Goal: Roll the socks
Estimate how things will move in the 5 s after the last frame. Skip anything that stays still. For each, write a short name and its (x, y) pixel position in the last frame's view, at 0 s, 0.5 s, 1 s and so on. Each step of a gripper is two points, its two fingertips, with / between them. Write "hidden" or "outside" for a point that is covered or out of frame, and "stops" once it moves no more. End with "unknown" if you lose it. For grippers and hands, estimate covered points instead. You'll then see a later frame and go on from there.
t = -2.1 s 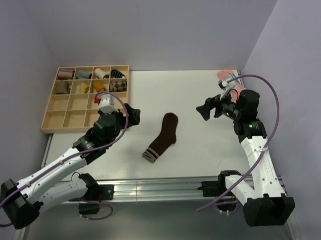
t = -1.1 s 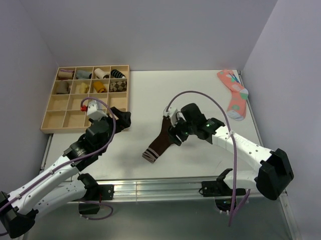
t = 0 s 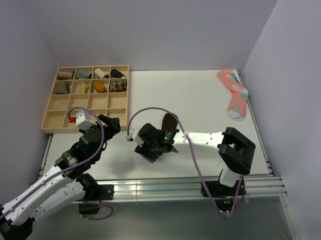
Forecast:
brown sock with striped cuff: (164, 138) (164, 138) (164, 138) (164, 138) (164, 138) (164, 136) (167, 134) (169, 134) (170, 133) (171, 132) (173, 133)
robot's left gripper: (105, 125)/(117, 118) (104, 125)/(116, 118) (103, 125)/(116, 118) (103, 125)/(115, 118) (102, 125)/(115, 118) (107, 125)/(119, 119) (123, 126)/(130, 124) (146, 134)/(153, 137) (155, 142)/(161, 148) (157, 147)/(162, 152) (160, 147)/(165, 152)
robot's right gripper: (146, 157)/(149, 149) (145, 158)/(148, 151) (145, 159)/(148, 153) (145, 160)/(147, 154) (145, 158)/(146, 156) (150, 155)/(151, 154) (156, 154)/(156, 154) (161, 154)/(161, 154) (161, 154)/(161, 154) (165, 152)/(165, 152) (168, 156)/(168, 156)

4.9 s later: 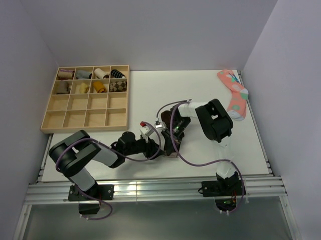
brown sock with striped cuff: (173, 133) (173, 134) (173, 134) (174, 133) (176, 131) (176, 130) (178, 130) stops
robot's left gripper: (160, 147)/(164, 152) (163, 150)/(167, 155) (166, 152)/(168, 155) (169, 154)/(169, 154) (173, 150)/(173, 150) (175, 149)/(175, 149) (178, 148)/(178, 148) (182, 148)/(182, 148) (181, 149)/(181, 149) (179, 150)/(179, 150) (178, 150)/(178, 150)
robot's right gripper: (167, 155)/(167, 155) (168, 156)/(168, 156) (168, 155)/(168, 155) (170, 155)/(171, 154) (171, 141)/(173, 139) (184, 129)/(186, 127) (191, 136)/(193, 132) (189, 153)/(190, 147) (190, 154)/(189, 149) (186, 153)/(185, 147) (185, 156)/(184, 151)

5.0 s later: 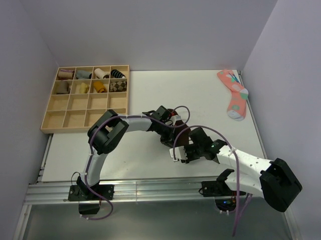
robot's left gripper: (178, 150)/(178, 150) (178, 150)/(178, 150) (177, 149)/(177, 149) (177, 150)/(177, 150) (177, 150)/(177, 150) (177, 149)/(177, 149) (176, 149)/(176, 149) (172, 139)/(174, 139) (170, 139)/(174, 140) (180, 139)/(184, 142) (179, 142)/(184, 148)
robot's right gripper: (185, 156)/(184, 151) (182, 152)/(182, 148) (185, 155)/(183, 146) (183, 153)/(182, 148) (183, 155)/(182, 151) (182, 153)/(181, 149) (182, 151)/(182, 149) (185, 151)/(185, 150) stops

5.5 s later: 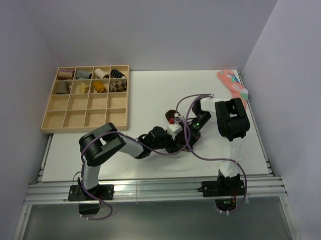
brown sock with striped cuff: (185, 130) (184, 130) (183, 130) (183, 130) (182, 131) (181, 132) (180, 132) (180, 133) (179, 133) (178, 135) (180, 136)
robot's left gripper: (181, 145)/(183, 148) (184, 146)/(184, 146) (184, 146)/(184, 146) (181, 146)/(181, 146) (179, 146)/(179, 146) (177, 148)/(177, 148) (176, 150)/(176, 150) (176, 150)/(176, 150) (174, 151)/(175, 150) (168, 143)/(172, 142) (166, 139)/(171, 140)
robot's right gripper: (188, 149)/(188, 149) (188, 149)/(189, 147) (190, 133)/(192, 130) (199, 130)/(202, 126) (190, 151)/(191, 143) (186, 155)/(185, 148) (183, 155)/(182, 148) (181, 154)/(181, 150) (181, 153)/(181, 152) (181, 155)/(181, 153) (185, 153)/(185, 152)

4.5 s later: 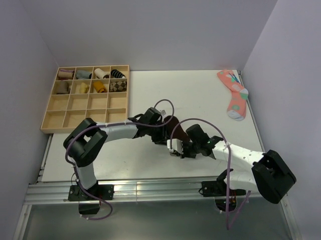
brown sock with striped cuff: (178, 134) (180, 135) (183, 136) (184, 136) (184, 136) (184, 136) (185, 136) (183, 136) (180, 138) (178, 139) (177, 142)
robot's left gripper: (169, 144)/(172, 143) (165, 139)/(169, 140) (173, 142)/(178, 145) (179, 144)/(184, 150) (182, 144)/(186, 150) (182, 147)/(186, 153) (187, 150)/(187, 150) (186, 150)/(186, 150) (180, 149)/(180, 149) (179, 150)/(179, 150) (177, 155)/(177, 155)
robot's right gripper: (181, 155)/(181, 153) (185, 153)/(185, 152) (187, 150)/(188, 149) (188, 151)/(188, 150) (188, 151)/(189, 151) (188, 151)/(189, 151) (190, 151)/(191, 150) (189, 139)/(191, 137) (194, 133)/(197, 128) (192, 149)/(193, 140) (187, 159)/(186, 148)

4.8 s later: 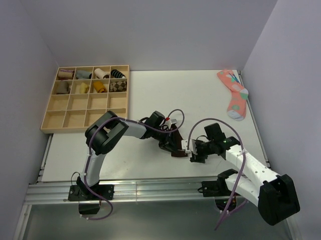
brown sock with striped cuff: (177, 142) (177, 142) (176, 143) (174, 142) (174, 144) (176, 145) (177, 146) (179, 146) (180, 147) (183, 146) (184, 145)
robot's left gripper: (178, 153)/(178, 153) (177, 154)/(177, 154) (176, 154)/(176, 154) (172, 152)/(175, 151) (164, 142)/(167, 141) (165, 142)/(168, 144) (170, 150)/(172, 153) (177, 151)/(180, 154) (180, 152)/(182, 156) (185, 153)/(185, 153) (187, 149)/(187, 149)
robot's right gripper: (190, 160)/(188, 149) (184, 159)/(182, 150) (182, 159)/(180, 153) (178, 155)/(178, 154) (179, 158)/(179, 156) (181, 155)/(181, 154) (181, 156)/(181, 155) (182, 157)/(182, 156) (183, 157)/(184, 156) (186, 157)/(187, 156) (187, 147)/(190, 144)

